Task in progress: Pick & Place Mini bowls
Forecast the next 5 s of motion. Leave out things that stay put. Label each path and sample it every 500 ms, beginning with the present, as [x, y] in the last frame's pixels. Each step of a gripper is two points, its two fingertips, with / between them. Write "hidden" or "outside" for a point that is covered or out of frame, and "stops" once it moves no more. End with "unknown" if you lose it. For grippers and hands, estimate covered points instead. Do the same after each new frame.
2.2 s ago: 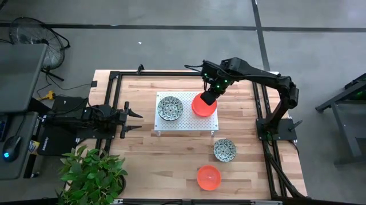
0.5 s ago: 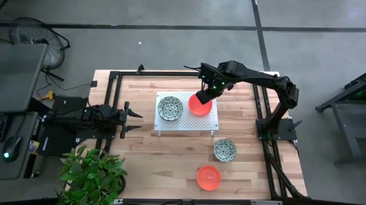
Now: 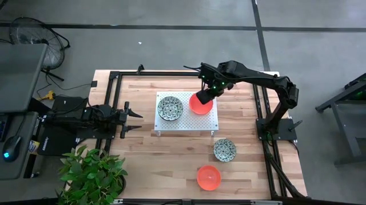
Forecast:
robot's right gripper: [208, 99]/[210, 98] [207, 100]/[211, 98] [209, 91]/[213, 88] [213, 99]/[216, 96] [221, 113]/[224, 110] [231, 128]/[233, 125] [239, 143]/[242, 141] [236, 147]/[239, 145] [236, 148]/[239, 147] [233, 148]/[237, 147] [231, 147]/[235, 145]

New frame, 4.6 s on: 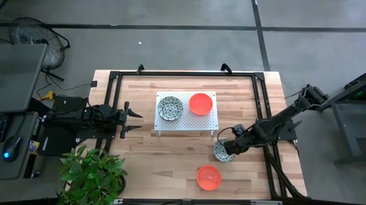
patterned ceramic bowl: [225, 150] [225, 150] [224, 151] [223, 151] [225, 143] [227, 132] [211, 121] [190, 110] [174, 105] [169, 105] [169, 106]
robot's right gripper: [233, 147]/[237, 146] [230, 147]/[234, 145] [232, 147]/[233, 146] [232, 147]/[232, 147] [235, 145]/[235, 145] [238, 131]/[238, 131] [218, 118]/[218, 118] [198, 105]/[198, 105] [183, 103]/[183, 103] [178, 102]/[178, 102] [179, 105]/[179, 105]

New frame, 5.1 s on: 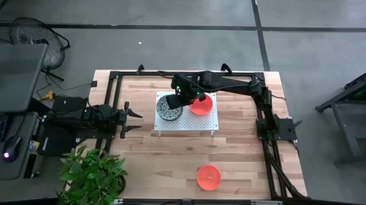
robot's right gripper: [179, 105]/[179, 105] [178, 105]/[179, 105] [177, 105]/[180, 104] [179, 100]/[183, 99] [179, 97]/[179, 96] [171, 101]/[171, 101] [172, 97]/[172, 97] [177, 100]/[177, 100] [179, 99]/[179, 99] [177, 98]/[177, 98] [171, 98]/[171, 98]

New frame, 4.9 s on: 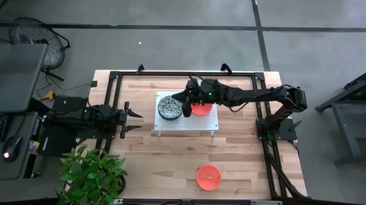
robot's right gripper: [172, 96]/[172, 96] [170, 104]/[170, 104] [173, 110]/[173, 110] [173, 109]/[173, 109] [173, 110]/[173, 110] [170, 108]/[170, 108] [168, 108]/[168, 108] [168, 115]/[168, 115] [161, 117]/[161, 117] [157, 113]/[157, 113] [161, 111]/[161, 111]

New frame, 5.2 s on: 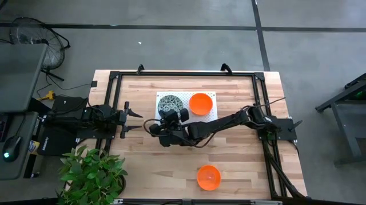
robot's right gripper: [161, 111]/[161, 111] [162, 103]/[162, 103] [192, 113]/[192, 113] [212, 159]/[212, 155] [222, 173]/[222, 165] [215, 171]/[218, 165] [212, 170]/[216, 164] [212, 171]/[216, 166] [214, 172]/[216, 168] [216, 169]/[217, 169] [214, 171]/[214, 171]

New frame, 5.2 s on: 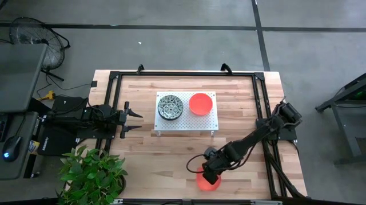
red plastic bowl: [208, 178] [206, 154] [204, 130] [203, 106] [201, 98] [200, 101] [198, 105] stops
robot's right gripper: [215, 170]/[215, 170] [217, 148]/[217, 148] [209, 104]/[209, 104] [210, 92]/[210, 92] [211, 95]/[211, 95] [210, 101]/[210, 101] [208, 100]/[208, 100] [207, 100]/[207, 100] [206, 100]/[207, 100] [205, 99]/[209, 98] [210, 93]/[213, 91]

